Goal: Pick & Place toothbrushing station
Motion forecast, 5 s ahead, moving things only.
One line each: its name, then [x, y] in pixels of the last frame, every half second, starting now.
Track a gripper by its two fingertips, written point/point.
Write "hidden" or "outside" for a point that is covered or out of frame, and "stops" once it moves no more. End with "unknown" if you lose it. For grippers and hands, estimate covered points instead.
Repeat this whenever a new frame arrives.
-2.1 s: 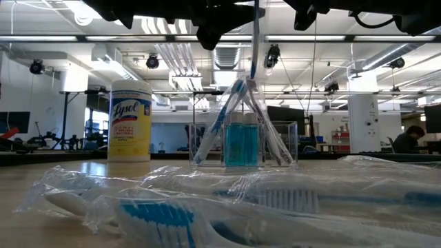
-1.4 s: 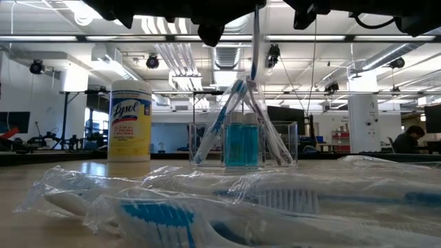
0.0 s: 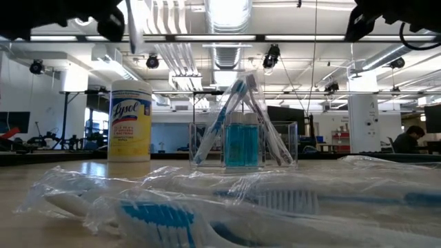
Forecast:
wrapped blue and white toothbrush: [130, 8] [97, 7] [106, 8] [151, 7] [194, 40] [205, 80] [206, 112] [206, 116] [205, 120] [202, 122] [199, 122]
robot's left gripper: outside outside outside outside [199, 29]/[199, 27] [209, 71]/[209, 70] [212, 98]/[213, 98] [212, 111]/[213, 110] [210, 116]/[212, 114] [210, 115]/[213, 111] [205, 78]/[207, 70]

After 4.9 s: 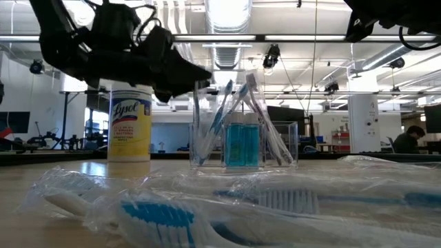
robot's left gripper: [209, 83]/[211, 75] [179, 58]/[177, 48] [136, 70]/[134, 67] [120, 59]/[120, 59] [109, 41]/[108, 41] [94, 43]/[94, 43] [96, 56]/[95, 55] stops
robot's right gripper: outside outside outside [327, 9]/[327, 9] [327, 23]/[327, 23] [327, 25]/[327, 25] [334, 62]/[334, 62] [376, 75]/[376, 75] [385, 123]/[386, 124] [379, 154]/[392, 155] [375, 177]/[388, 176]

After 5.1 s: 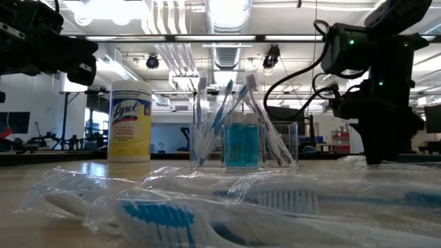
wrapped orange and white toothbrush: [386, 164] [376, 163] [373, 163] [354, 106] [335, 50] [352, 23] [369, 14] [373, 27] [368, 26] [360, 9] [319, 2]
robot's left gripper: [95, 57]/[93, 56] [95, 58]/[93, 57] [95, 59]/[93, 58] [96, 66]/[94, 65] [97, 69]/[95, 68] [98, 66]/[96, 66] [100, 62]/[98, 61] [103, 66]/[102, 65] stops
robot's right gripper: [378, 182]/[389, 180] [371, 176]/[375, 175] [372, 175]/[373, 175] [333, 115]/[333, 115] [323, 44]/[322, 44] [342, 2]/[341, 3] outside [368, 19]/[367, 20] [367, 26]/[366, 27] outside/[359, 1] outside

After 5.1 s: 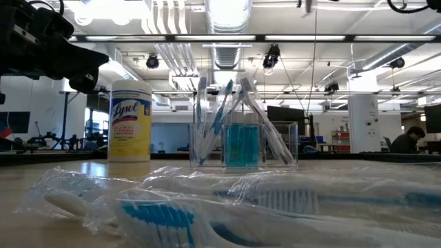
wrapped orange and white toothbrush: [309, 1] [273, 8] [276, 46] [276, 74] [272, 95] [271, 108] [271, 118] stops
robot's right gripper: outside outside [270, 38]/[270, 38] [271, 71]/[272, 72] [265, 87]/[266, 87] [265, 101]/[266, 101] [264, 114]/[265, 114] [262, 112]/[268, 114] [267, 56]/[272, 62] [314, 2]/[313, 2] outside

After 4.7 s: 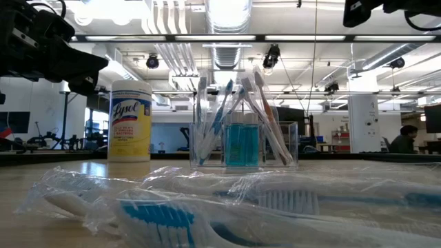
wrapped blue toothbrush with white bristles: [403, 198] [403, 198] [403, 198] [403, 198] [403, 198] [403, 198] [403, 198] [403, 198] [403, 198] [403, 198] [407, 166]
robot's right gripper: outside outside [376, 0]/[375, 1] [375, 18]/[374, 18] [366, 27]/[365, 27] [348, 25]/[348, 25] outside outside outside/[391, 29] outside/[410, 141] outside

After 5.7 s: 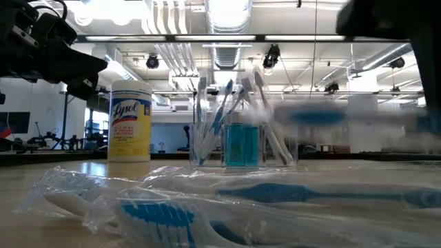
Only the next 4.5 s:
wrapped blue toothbrush with white bristles: [413, 122] hidden hidden [371, 9] [389, 15] [389, 19] [373, 14] [353, 7] [323, 6] [299, 10]
robot's left gripper: [104, 74]/[102, 73] [103, 74]/[102, 73] [104, 74]/[102, 73] [104, 73]/[103, 72] [104, 72]/[103, 71] [107, 57]/[106, 56] [120, 45]/[120, 44] [147, 19]/[146, 17] [191, 24]/[192, 15] [229, 22]/[229, 10]
robot's right gripper: outside outside outside outside outside outside [368, 0]/[367, 1] outside outside [282, 2]/[281, 3]

